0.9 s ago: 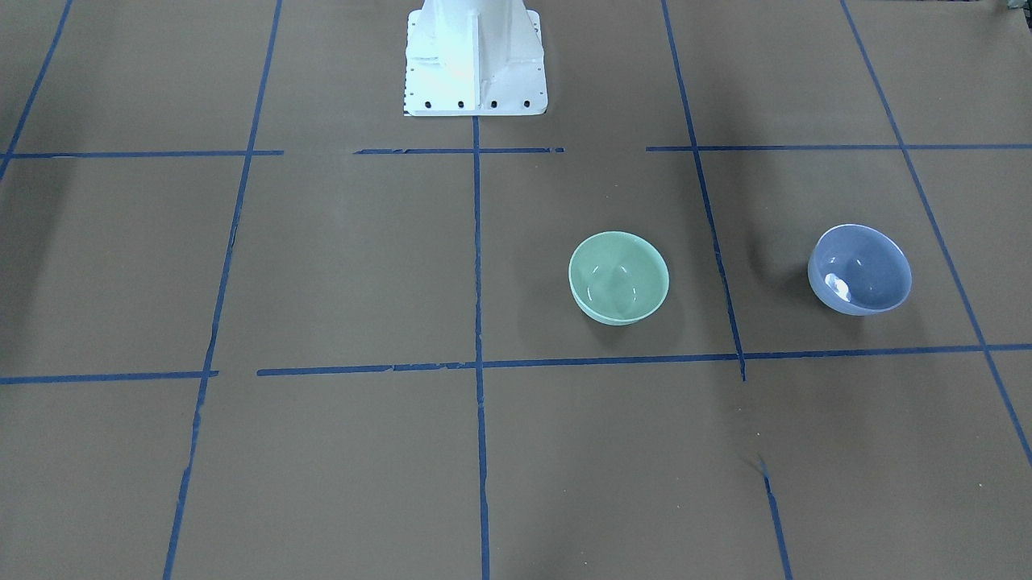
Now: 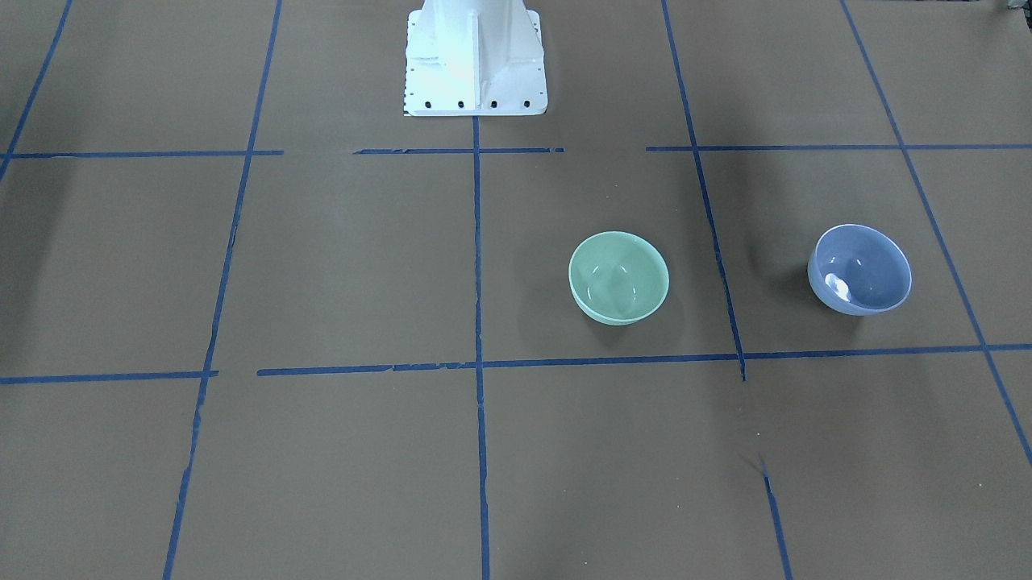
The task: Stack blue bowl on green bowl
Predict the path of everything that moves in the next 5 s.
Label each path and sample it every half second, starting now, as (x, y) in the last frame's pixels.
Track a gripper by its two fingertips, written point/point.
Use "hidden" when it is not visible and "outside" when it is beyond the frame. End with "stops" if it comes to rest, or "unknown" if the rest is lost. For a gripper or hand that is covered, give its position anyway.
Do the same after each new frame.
blue bowl: (859, 269) (859, 269) (859, 269) (859, 269) (857, 268) (845, 261) (807, 254) (716, 247) (656, 251) (636, 270) (624, 269)
black robot gripper: outside (937, 245)/(945, 246) (924, 254)/(933, 256) (909, 264)/(920, 266) (896, 270)/(907, 271) (886, 260)/(894, 260) (849, 248)/(855, 248) (757, 232)/(763, 233) (695, 230)/(702, 232) (673, 248)/(680, 250) (659, 248)/(667, 248)

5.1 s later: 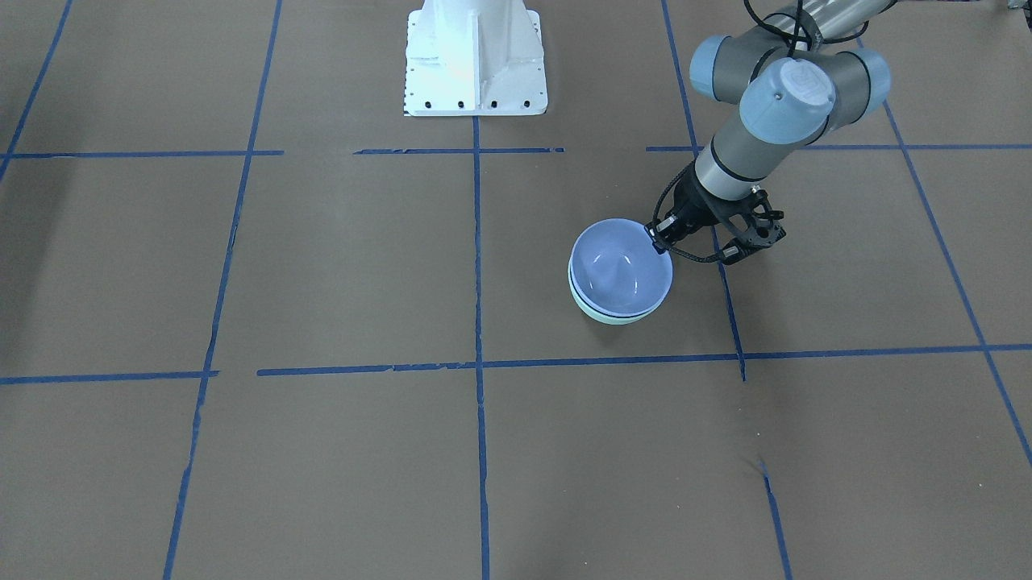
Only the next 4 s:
black robot gripper: (656, 246)/(664, 246) (670, 237)/(678, 239) (684, 228)/(691, 231) (786, 211)/(792, 214) (955, 188)/(960, 191) outside outside outside outside

